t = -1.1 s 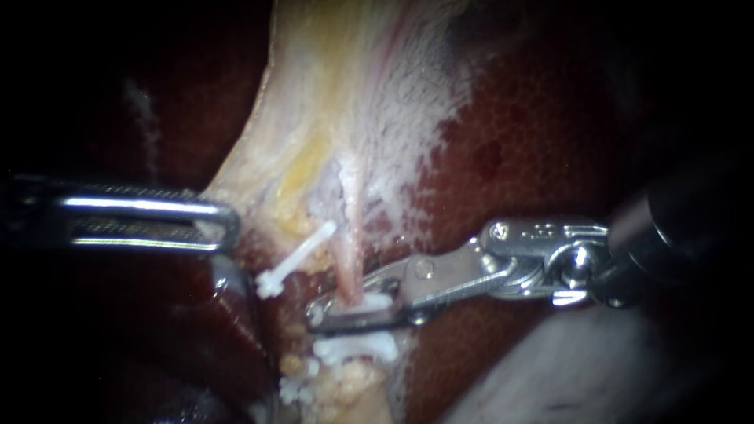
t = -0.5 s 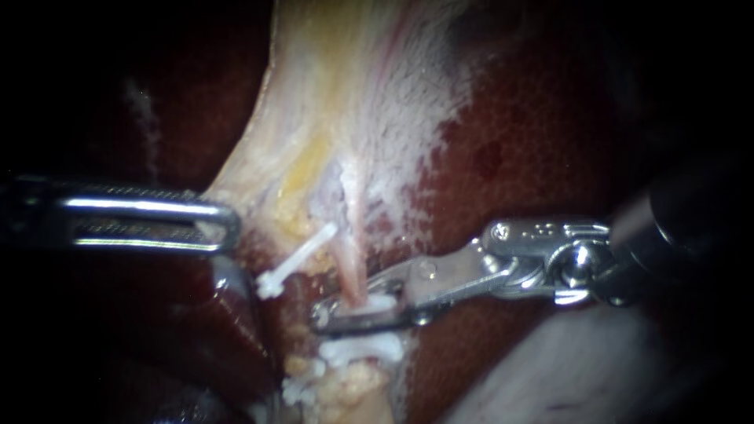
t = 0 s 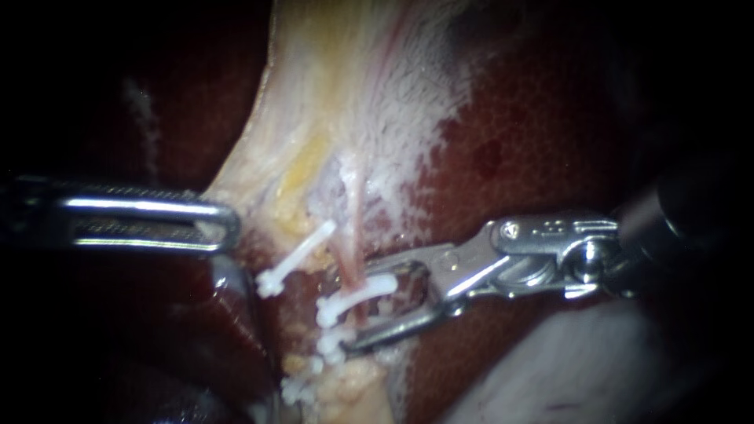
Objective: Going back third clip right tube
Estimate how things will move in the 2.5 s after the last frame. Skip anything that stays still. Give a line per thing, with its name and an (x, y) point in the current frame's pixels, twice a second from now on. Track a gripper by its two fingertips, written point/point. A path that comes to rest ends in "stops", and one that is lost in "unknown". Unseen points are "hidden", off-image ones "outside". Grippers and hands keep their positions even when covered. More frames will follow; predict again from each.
white surgical clip: (355, 298) (355, 291) (355, 289) (362, 279) stops
pale yellowish gallbladder: (326, 127) (325, 125) (325, 124) (333, 120) (342, 120) (343, 120)
left gripper: (234, 217)/(238, 230) (231, 211)/(234, 224) (232, 208)/(236, 223) (248, 205)/(251, 219) (285, 221)/(288, 234) (287, 224)/(291, 237)
right gripper: (329, 283)/(342, 347) (415, 231)/(418, 313) (462, 196)/(462, 281) (459, 206)/(460, 291) (461, 209)/(462, 296) (462, 210)/(463, 297)

